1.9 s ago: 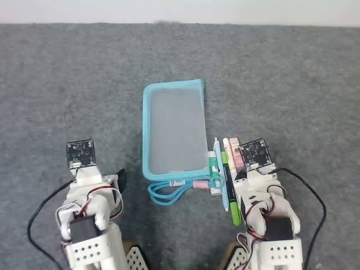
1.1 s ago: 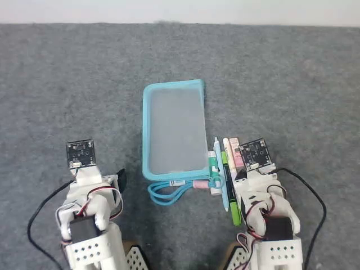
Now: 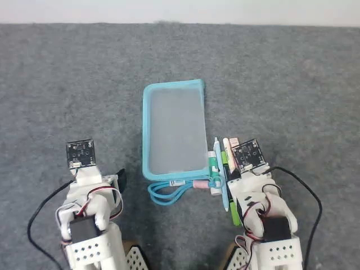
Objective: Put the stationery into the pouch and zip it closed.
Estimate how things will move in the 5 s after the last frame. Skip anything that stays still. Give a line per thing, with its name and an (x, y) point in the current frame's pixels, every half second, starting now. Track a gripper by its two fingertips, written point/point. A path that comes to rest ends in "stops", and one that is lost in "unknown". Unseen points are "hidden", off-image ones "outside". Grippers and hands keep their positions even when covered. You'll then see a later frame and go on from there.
white pen: (233, 174) (233, 174) (233, 174) (237, 171) (240, 169) (240, 170) (240, 170) (249, 163) (287, 139) (310, 147) (325, 152)
green and black highlighter: (231, 188) (231, 188) (231, 188) (235, 184) (238, 181) (238, 181) (238, 182) (235, 184) (230, 184) stops
right gripper: (236, 172)/(246, 170) (231, 173)/(243, 170) (226, 174)/(240, 169) (231, 172)/(242, 167) (235, 170)/(244, 165) (235, 169)/(244, 165) (236, 169)/(244, 165) (244, 164)/(252, 161) (283, 146)/(292, 145) (306, 147)/(317, 148) (291, 149)/(303, 149)

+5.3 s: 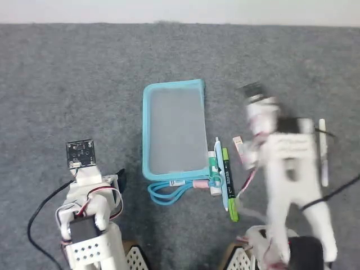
green and black highlighter: (230, 184) (230, 184) (232, 184) (262, 173) (292, 161) (316, 152) stops
light blue pen: (222, 174) (222, 174) (223, 174) (223, 174) (223, 174) (223, 174) (223, 174) (223, 174) (223, 174) (228, 170) (267, 150)
right gripper: (248, 149)/(259, 147) (219, 174)/(231, 169) (226, 179)/(235, 175) (257, 167)/(266, 164) (287, 154)/(296, 154) (312, 142)/(322, 143) (315, 129)/(327, 130) (266, 150)/(278, 148) (218, 170)/(229, 165) (224, 168)/(232, 165) (263, 147)/(271, 146)

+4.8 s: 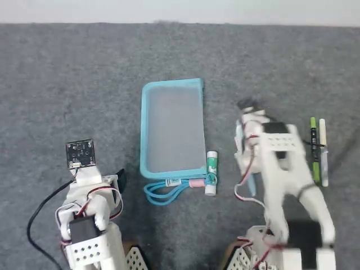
light blue pen: (246, 157) (299, 138) (298, 137) (294, 142) (294, 142) (294, 142) (294, 142) hidden (294, 142) (297, 142) (303, 143)
pink eraser: hidden (242, 151) (242, 151) (242, 151) (242, 151) (245, 151) (260, 150) (286, 147) (285, 146) (275, 147) (285, 148)
right gripper: (242, 155)/(249, 153) (296, 136)/(303, 136) (295, 136)/(302, 136) (288, 134)/(301, 133) (264, 127)/(280, 125) (229, 138)/(247, 135) (251, 142)/(263, 139) (281, 139)/(291, 138) (279, 139)/(289, 138) (261, 139)/(272, 137) (249, 139)/(262, 136)

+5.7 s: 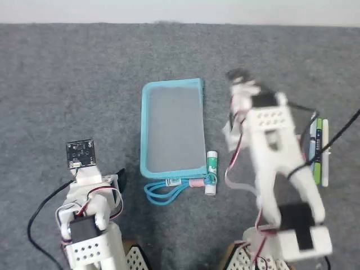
green and white glue stick: (211, 173) (210, 173) (210, 173) (262, 147) (281, 145) (287, 143) stops
left gripper: (93, 179)/(123, 170) (93, 179)/(123, 170) (93, 179)/(123, 170) (93, 179)/(123, 170) (93, 179)/(123, 170) (91, 176)/(120, 168) (81, 163)/(107, 158) (85, 159)/(113, 159) (108, 148)/(138, 158) (126, 122)/(157, 135) (97, 130)/(127, 134)
right gripper: (234, 138)/(249, 134) (202, 162)/(218, 157) (203, 165)/(215, 161) (256, 139)/(268, 137) (274, 136)/(286, 134) (279, 127)/(295, 126) (270, 120)/(287, 119) (226, 155)/(241, 148) (223, 166)/(236, 159) (222, 168)/(236, 161) (199, 183)/(210, 173)

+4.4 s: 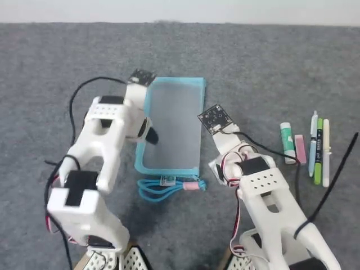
blue-edged mesh pouch: (170, 127) (170, 127) (165, 126) (155, 124) (145, 123) (141, 123) stops
left gripper: (127, 127)/(156, 140) (104, 127)/(135, 133) (93, 135)/(122, 137) (97, 137)/(127, 140) (101, 138)/(131, 144) (120, 139)/(149, 147) (149, 139)/(175, 149) (177, 138)/(202, 152) (167, 137)/(192, 148) (132, 136)/(159, 139) (96, 134)/(125, 130)
right gripper: (222, 168)/(236, 161) (205, 179)/(216, 170) (194, 177)/(203, 169) (195, 162)/(202, 156) (196, 147)/(202, 143) (204, 142)/(210, 140) (217, 145)/(225, 143) (229, 148)/(240, 146) (224, 149)/(235, 147) (205, 149)/(216, 146) (187, 148)/(197, 145)

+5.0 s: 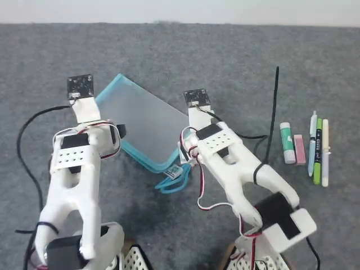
blue-edged mesh pouch: (141, 123) (147, 121) (153, 120) (137, 112) (139, 106) (150, 93) (153, 93) (152, 94) (151, 95) (153, 96) (164, 99)
left gripper: (96, 134)/(125, 130) (96, 133)/(124, 129) (96, 132)/(124, 128) (134, 133)/(157, 135) (130, 129)/(153, 131) (113, 121)/(137, 117) (102, 122)/(126, 116) (101, 124)/(125, 117) stops
right gripper: (187, 148)/(197, 145) (202, 134)/(210, 131) (218, 120)/(223, 118) (196, 117)/(201, 114) (194, 135)/(201, 131) (204, 119)/(214, 114) (200, 95)/(212, 90) (205, 90)/(215, 86) (206, 97)/(214, 94) (211, 109)/(217, 107) (215, 129)/(220, 127)

